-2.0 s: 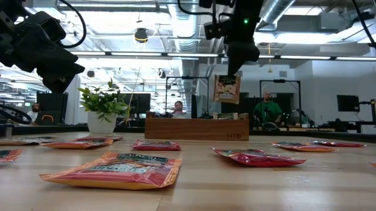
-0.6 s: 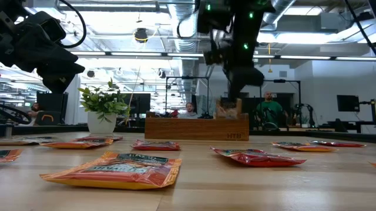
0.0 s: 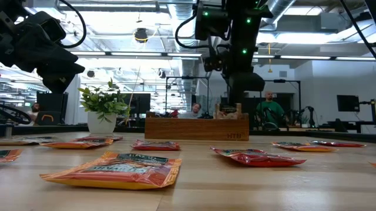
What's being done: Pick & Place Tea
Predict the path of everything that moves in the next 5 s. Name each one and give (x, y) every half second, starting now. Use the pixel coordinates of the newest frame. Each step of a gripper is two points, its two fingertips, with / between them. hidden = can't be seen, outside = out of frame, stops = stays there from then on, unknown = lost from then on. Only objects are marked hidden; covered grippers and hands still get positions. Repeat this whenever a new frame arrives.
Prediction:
tan tea packet: (227, 117) (227, 118) (227, 121) (226, 123) stops
robot's left gripper: (83, 70)/(77, 61) (83, 70)/(77, 61) (83, 70)/(77, 61) (83, 70)/(77, 61) (83, 68)/(76, 59) (86, 43)/(79, 33) (88, 33)/(80, 22) (88, 37)/(81, 26) (66, 61)/(58, 50) (49, 107)/(44, 104) (56, 109)/(49, 107)
robot's right gripper: (230, 105)/(230, 105) (229, 105)/(229, 105) (229, 106)/(228, 104) (235, 74)/(234, 71) (275, 54)/(275, 53) (287, 49)/(287, 50) (282, 53)/(282, 57) (285, 29)/(283, 35) (302, 8)/(299, 14) (308, 10)/(304, 16) (308, 10)/(304, 16)

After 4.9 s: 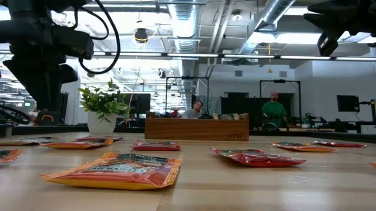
tan tea packet: (25, 141) (25, 141) (25, 141) (25, 141) (26, 140) (25, 139) (20, 140) (23, 132) (63, 93) (132, 58) (185, 50)
robot's left gripper: (55, 109)/(49, 107) (56, 109)/(49, 107) (64, 109)/(59, 109) (51, 119)/(47, 120) (51, 121)/(46, 121) (41, 143)/(34, 146) (36, 146)/(36, 146) (22, 125)/(22, 125) (64, 68)/(64, 68) (129, 49)/(129, 49) (181, 38)/(181, 38)
robot's right gripper: (308, 10)/(304, 16) (308, 10)/(304, 16) (308, 10)/(304, 16) (308, 10)/(304, 16) (308, 10)/(304, 16) (308, 10)/(304, 16) (308, 10)/(304, 16) (308, 10)/(304, 16) (305, 10)/(302, 16) (285, 26)/(284, 31) (257, 12)/(255, 17)

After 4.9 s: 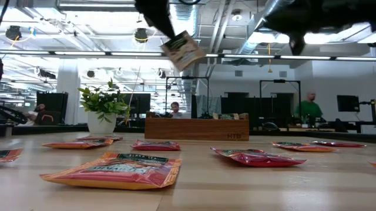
tan tea packet: (183, 51) (193, 45) (196, 44) (199, 43) (206, 44) (211, 44) (211, 45) (211, 45) (211, 46) (213, 51) (223, 68)
robot's left gripper: (175, 39)/(175, 39) (185, 35)/(185, 35) (186, 35)/(186, 35) (188, 32)/(188, 32) (194, 29)/(194, 29) (199, 33)/(199, 33) (200, 33)/(200, 33) (201, 31)/(201, 31) (201, 31)/(201, 31) (195, 38)/(195, 38) (151, 59)/(151, 59)
robot's right gripper: (263, 19)/(262, 24) (228, 2)/(228, 7) (209, 13)/(209, 18) (205, 22)/(206, 29) (204, 21)/(205, 28) (207, 26)/(207, 31) (208, 29)/(208, 33) (208, 29)/(208, 30) (208, 30)/(208, 30) (209, 34)/(209, 34) (218, 54)/(218, 54)

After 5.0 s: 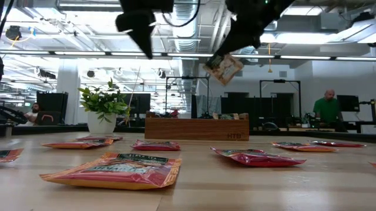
tan tea packet: (223, 68) (223, 77) (227, 83) (228, 93) (225, 104) (226, 106) (227, 108) (228, 111) (228, 123) stops
robot's left gripper: (151, 59)/(151, 59) (135, 65)/(135, 65) (118, 59)/(118, 59) (116, 59)/(116, 59) (117, 58)/(117, 58) (117, 58)/(117, 58) (117, 58)/(117, 58) (117, 58)/(117, 58) (117, 58)/(117, 58) (115, 57)/(115, 57) (69, 64)/(69, 64)
robot's right gripper: (218, 54)/(218, 54) (222, 64)/(222, 64) (231, 70)/(231, 70) (230, 82)/(230, 82) (227, 91)/(227, 91) (228, 94)/(228, 94) (228, 94)/(228, 94) (229, 97)/(229, 97) (228, 96)/(230, 98) (224, 75)/(226, 78) (242, 51)/(242, 55)

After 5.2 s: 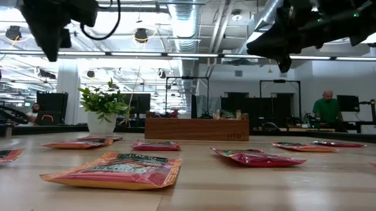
robot's left gripper: (55, 60)/(55, 60) (5, 81)/(5, 81) outside outside outside outside outside outside outside outside outside
robot's right gripper: (246, 47)/(246, 52) (251, 48)/(251, 53) (251, 49)/(251, 53) (252, 48)/(251, 53) (252, 47)/(252, 52) (252, 47)/(252, 52) (252, 47)/(252, 52) (252, 47)/(252, 52) (252, 47)/(252, 52) (252, 47)/(252, 52) (250, 37)/(249, 42)

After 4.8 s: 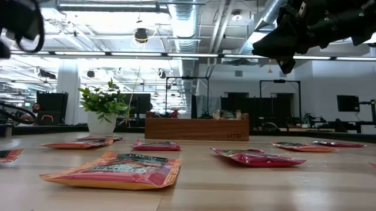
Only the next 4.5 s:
tan tea packet: hidden (56, 43) (124, 38) (155, 36) (160, 36) (168, 34) (179, 44) (185, 47) stops
robot's left gripper: outside (61, 44)/(61, 44) (136, 36)/(136, 36) (152, 35)/(152, 35) (155, 34)/(155, 34) (164, 31)/(164, 31) (174, 43)/(174, 43) (179, 40)/(179, 40) stops
robot's right gripper: (252, 47)/(252, 52) (242, 22)/(240, 28) outside/(208, 6) (186, 11)/(185, 17) (182, 9)/(181, 15) (182, 15)/(182, 25) (184, 22)/(186, 32) (186, 27)/(187, 37) (185, 34)/(187, 44) (186, 36)/(187, 44)

